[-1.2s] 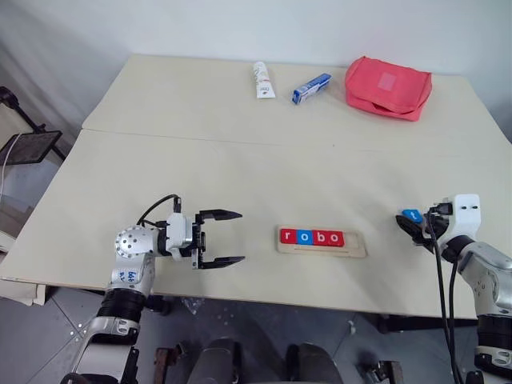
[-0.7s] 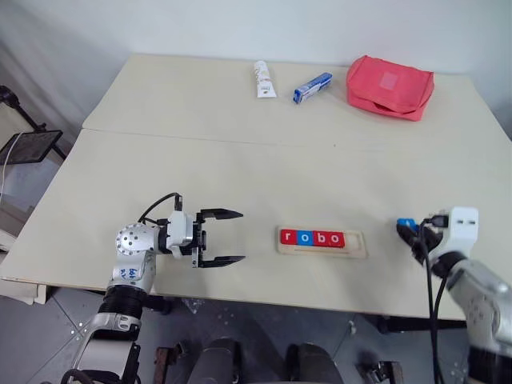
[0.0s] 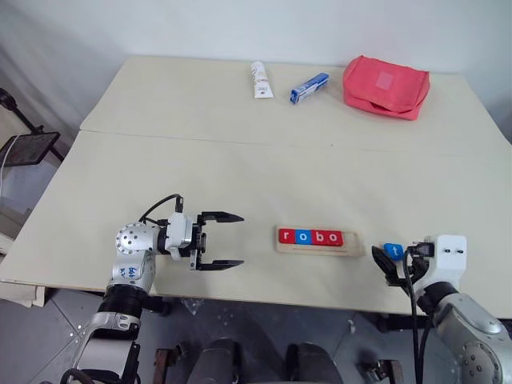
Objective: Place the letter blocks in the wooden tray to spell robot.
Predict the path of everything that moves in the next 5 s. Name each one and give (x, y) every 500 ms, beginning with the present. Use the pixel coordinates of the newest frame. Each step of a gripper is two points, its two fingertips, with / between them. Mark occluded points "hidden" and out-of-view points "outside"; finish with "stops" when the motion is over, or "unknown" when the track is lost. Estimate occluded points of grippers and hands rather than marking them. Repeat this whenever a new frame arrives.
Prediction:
blue letter t block: (394, 251) (394, 252) (394, 252) (379, 247) (364, 242) (354, 239) (353, 240) (353, 240) (354, 241) (351, 239) (348, 238)
left gripper: (244, 219)/(244, 262) (243, 220)/(244, 262) (240, 222)/(243, 264) (239, 221)/(243, 263) (239, 220)/(243, 262) (238, 219)/(243, 261) (238, 218)/(243, 261) (238, 218)/(243, 260) (238, 216)/(243, 258) (236, 213)/(242, 255) (234, 211)/(240, 252)
right gripper: (372, 246)/(408, 249) (380, 259)/(406, 244) (389, 266)/(395, 236) (375, 259)/(380, 234) (360, 252)/(364, 232) (352, 250)/(353, 228) (353, 257)/(355, 227) (357, 258)/(362, 231) (362, 248)/(362, 242) (366, 248)/(367, 241) (371, 248)/(372, 240)

